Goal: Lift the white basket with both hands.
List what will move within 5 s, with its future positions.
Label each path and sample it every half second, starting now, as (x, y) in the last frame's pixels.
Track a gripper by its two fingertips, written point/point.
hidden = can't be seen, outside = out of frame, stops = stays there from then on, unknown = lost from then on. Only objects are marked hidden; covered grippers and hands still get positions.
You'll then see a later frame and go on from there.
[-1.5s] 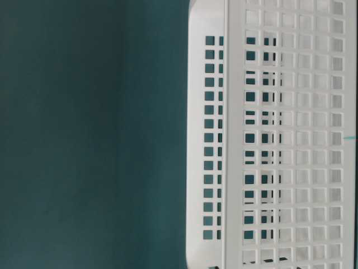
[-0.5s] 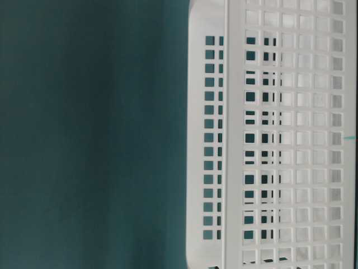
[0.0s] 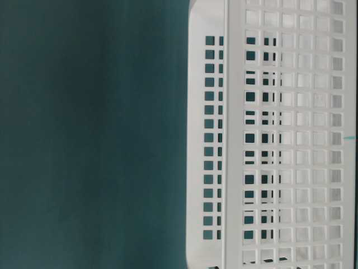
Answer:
white plastic basket: (275, 137) (275, 137) (275, 137) (275, 137) (275, 137) (275, 137) (275, 138) (274, 139) (262, 139) (232, 136) (136, 136)
left gripper: outside outside outside outside outside (260, 256)/(257, 264) (273, 247)/(270, 257) (277, 257)/(272, 265) (266, 262)/(261, 268) (234, 260)/(229, 268) (149, 262)/(145, 268)
right gripper: outside outside outside outside outside (248, 34)/(247, 30) (269, 33)/(269, 26) (272, 24)/(269, 10) (264, 13)/(260, 0) (241, 1)/(236, 0) (146, 10)/(142, 0)

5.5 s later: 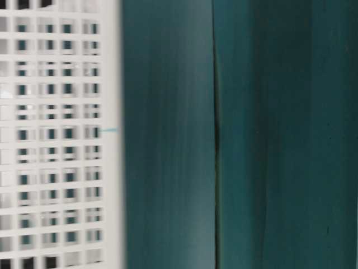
white plastic basket: (34, 133) (16, 134) (3, 126) hidden hidden (24, 130) (76, 129) (173, 131) (226, 135) (262, 138) (272, 136)
left gripper: (66, 261)/(62, 268) outside outside outside outside outside (89, 248)/(87, 268) (177, 249)/(174, 268) (229, 256)/(225, 268) (261, 259)/(259, 268) (278, 256)/(275, 268)
right gripper: (58, 3)/(55, 0) outside outside outside outside outside (78, 0)/(76, 0) (169, 1)/(166, 0) (222, 7)/(223, 0) (256, 8)/(269, 0) (265, 6)/(272, 0)

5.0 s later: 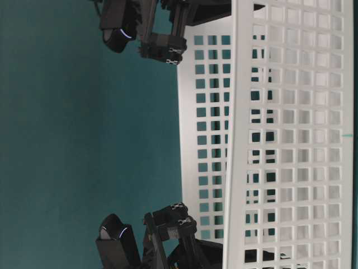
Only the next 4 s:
white plastic basket: (272, 136) (275, 136) (275, 138) (275, 138) (275, 138) (275, 135) (275, 129) stops
left gripper: (278, 256)/(275, 268) (279, 255)/(276, 268) (280, 258)/(276, 268) (278, 242)/(274, 250) (265, 225)/(263, 228) (252, 235)/(251, 239) outside outside outside
right gripper: (265, 6)/(272, 0) (270, 5)/(277, 0) (270, 10)/(282, 1) (268, 29)/(272, 23) (263, 44)/(262, 41) (270, 25)/(268, 22) outside outside outside

